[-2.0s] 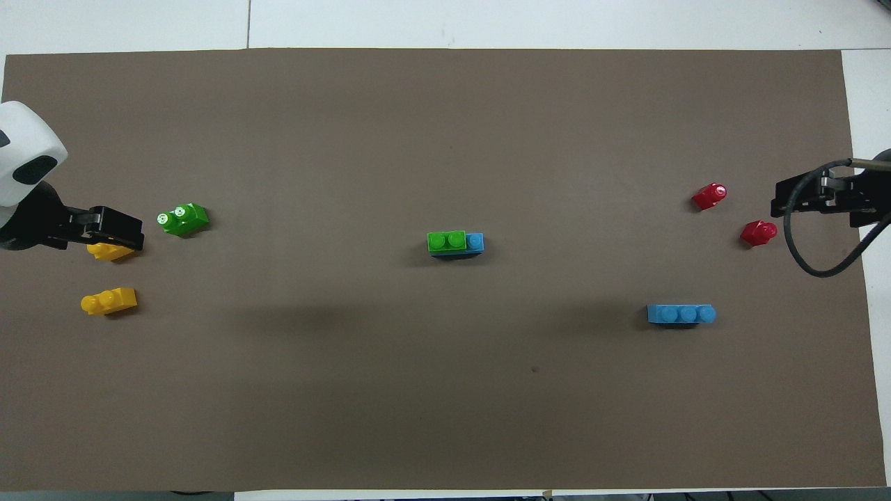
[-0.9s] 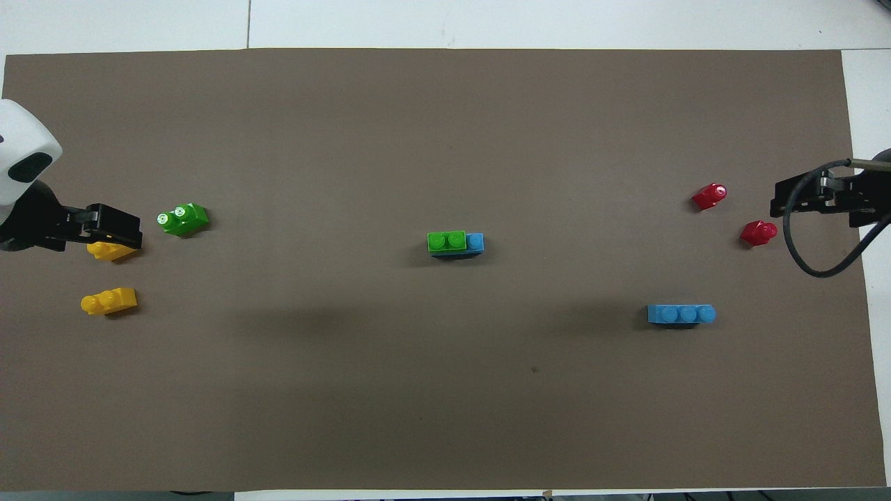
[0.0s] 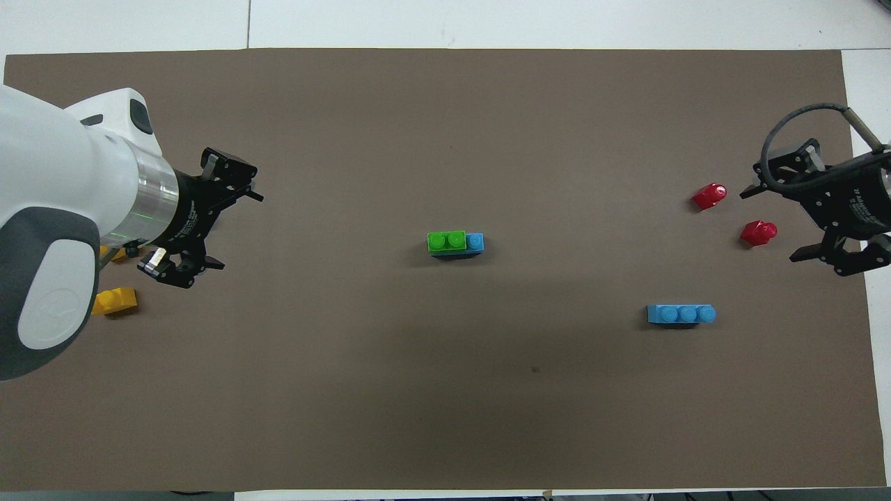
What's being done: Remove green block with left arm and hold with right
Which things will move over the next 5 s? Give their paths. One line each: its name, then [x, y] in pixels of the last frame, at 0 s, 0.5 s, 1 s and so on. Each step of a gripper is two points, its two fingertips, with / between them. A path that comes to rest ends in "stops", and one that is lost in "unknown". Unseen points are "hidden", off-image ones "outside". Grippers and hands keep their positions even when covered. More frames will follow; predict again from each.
robot's left gripper: [253, 196]/[217, 258] [321, 179]/[305, 248] [348, 173]/[345, 236] [370, 193]/[375, 249] [393, 203]/[403, 257] [420, 211]/[433, 262] [421, 205]/[435, 255] [429, 216]/[441, 265] [433, 220]/[444, 268] stops
robot's right gripper: [794, 252]/[747, 194] [698, 264]/[679, 197] [603, 260]/[594, 199] [563, 269]/[557, 212] [526, 279]/[522, 226] [500, 273]/[499, 221] [487, 273]/[485, 224] [482, 276]/[478, 227] [477, 273]/[474, 226] [475, 259]/[474, 234] [478, 252]/[477, 234]

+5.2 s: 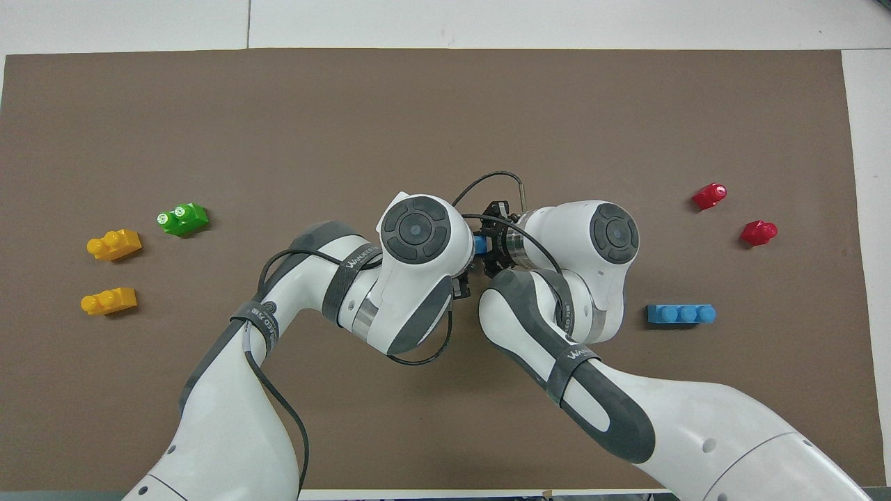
green block: hidden hidden hidden [372, 248] [315, 275] [231, 292] [169, 296] [183, 290] [191, 292] stops
long blue block: [459, 246] [459, 246] [459, 246] [459, 246] [482, 217] [571, 193] [659, 214] [654, 236] [658, 240] stops
robot's left gripper: [451, 230]/[461, 277] [455, 236]/[459, 255] [455, 235]/[458, 254] [398, 231]/[399, 252] [323, 268]/[317, 288] [238, 284]/[220, 299] [178, 292]/[157, 298] [193, 288]/[173, 292] [197, 293]/[178, 299] [208, 297]/[190, 303] [216, 297]/[185, 307]
robot's right gripper: [478, 252]/[477, 234] [478, 252]/[476, 234] [478, 252]/[476, 234] [478, 252]/[476, 234] [494, 228]/[493, 210] [584, 194]/[581, 174] [676, 222]/[672, 203] [667, 245]/[663, 227] [672, 248]/[669, 230] [678, 248]/[675, 230] [682, 249]/[677, 221]

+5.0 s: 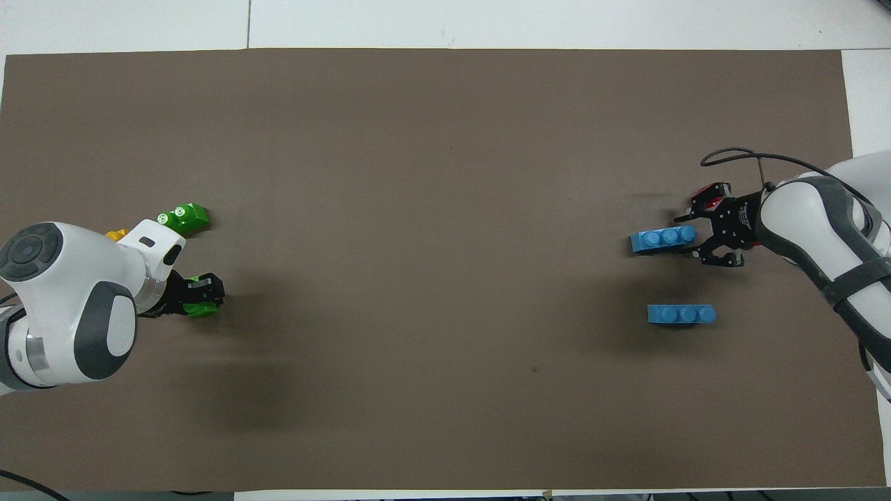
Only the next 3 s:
robot's left gripper: [215, 297]/[186, 306] [219, 281]/[169, 295] [175, 253]/[115, 270] [150, 238]/[85, 254] [157, 234]/[90, 243] [144, 223]/[73, 232] [156, 216]/[85, 223]
robot's right gripper: [682, 249]/[677, 222] [695, 245]/[689, 200] [743, 217]/[733, 161] [785, 208]/[741, 165] [806, 208]/[741, 188] [831, 209]/[760, 199] [837, 213]/[765, 204]

